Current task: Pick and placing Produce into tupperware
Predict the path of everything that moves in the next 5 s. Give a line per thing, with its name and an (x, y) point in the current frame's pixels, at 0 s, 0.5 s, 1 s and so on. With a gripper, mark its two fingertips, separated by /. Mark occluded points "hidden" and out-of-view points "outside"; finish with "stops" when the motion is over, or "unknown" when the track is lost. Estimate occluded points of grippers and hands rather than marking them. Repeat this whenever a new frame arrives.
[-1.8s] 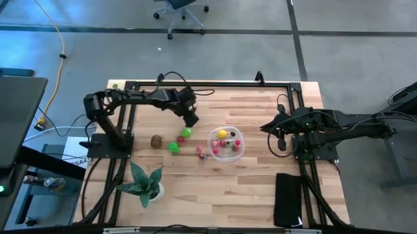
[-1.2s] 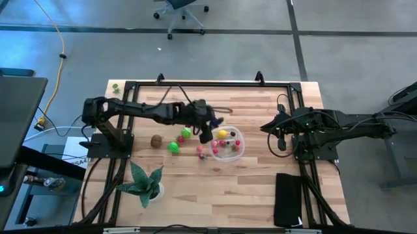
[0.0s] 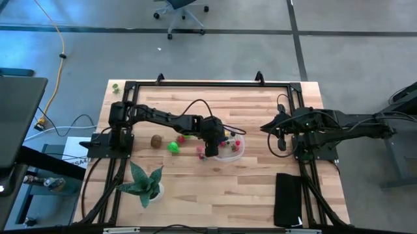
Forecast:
robot's left gripper: (220, 137)/(221, 143) (220, 135)/(220, 145) (202, 123)/(204, 130) (185, 122)/(185, 127) (184, 124)/(185, 132) (184, 121)/(185, 134) (186, 124)/(186, 138) stops

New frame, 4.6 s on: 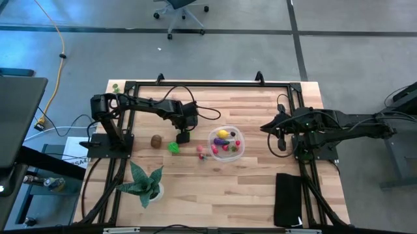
round green toy cabbage: (184, 131) (183, 131) (183, 131) (183, 130) (185, 125) (199, 126) (217, 131) (219, 135) (220, 137) stops
robot's left gripper: (188, 126)/(188, 136) (185, 126)/(186, 136) (183, 125)/(185, 135) (184, 125)/(185, 134) (184, 124)/(186, 133) (206, 111)/(208, 122) (223, 127)/(222, 138) (222, 133)/(221, 143) (221, 132)/(220, 143) (219, 128)/(218, 140) (193, 114)/(194, 124)

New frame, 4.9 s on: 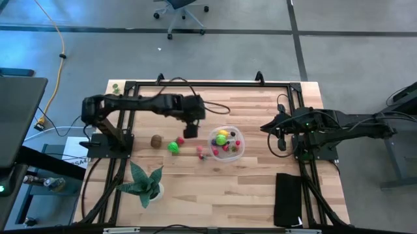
small dark red berry: hidden (190, 127) (190, 127) (190, 127) (190, 127) (194, 127) (204, 126) (214, 125) (215, 131) (215, 134) (215, 135)
robot's left gripper: (198, 115)/(198, 125) (189, 118)/(190, 128) (191, 121)/(191, 130) (190, 122)/(191, 131) (190, 124)/(191, 129) (191, 125)/(191, 128) (202, 122)/(202, 125) (217, 123)/(217, 126) (217, 133)/(217, 137) stops

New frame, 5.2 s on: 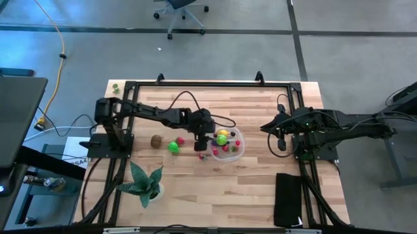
small pink toy fruit: hidden (199, 148) (199, 148) (199, 148) (199, 148) (200, 147) (205, 144) (209, 140) (215, 145) (217, 148) (218, 149)
robot's left gripper: (214, 132)/(213, 138) (199, 137)/(198, 142) (199, 141)/(198, 147) (201, 145)/(200, 151) (200, 145)/(200, 151) (200, 145)/(200, 151) (201, 146)/(201, 149) (208, 134)/(208, 138) (217, 145)/(216, 148) stops

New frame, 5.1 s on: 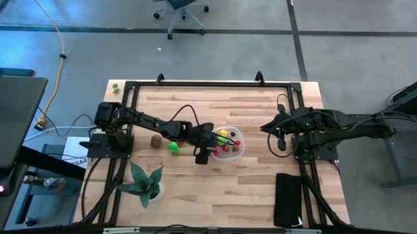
small red fruit with green stem: hidden hidden (202, 157) (202, 157) (202, 157) (202, 157) (202, 157) (202, 157) (203, 151) (216, 146) (218, 152)
robot's left gripper: (218, 145)/(217, 151) (216, 143)/(215, 150) (203, 142)/(202, 147) (199, 148)/(199, 154) (201, 150)/(200, 159) (204, 152)/(203, 161) (205, 153)/(204, 161) (204, 154)/(204, 160) (207, 147)/(207, 152) (219, 142)/(218, 148) (219, 148)/(218, 154)

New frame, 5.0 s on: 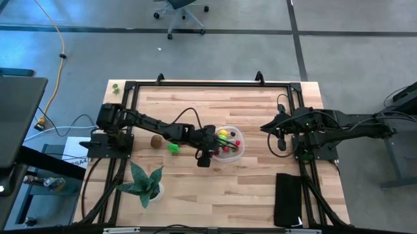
robot's left gripper: (219, 148)/(218, 154) (219, 148)/(218, 154) (220, 147)/(219, 153) (219, 145)/(218, 154) (202, 135)/(202, 141) (170, 126)/(174, 133) (152, 129)/(163, 136) (152, 138)/(161, 142) (153, 137)/(162, 140) (151, 139)/(162, 142) (152, 140)/(163, 143)

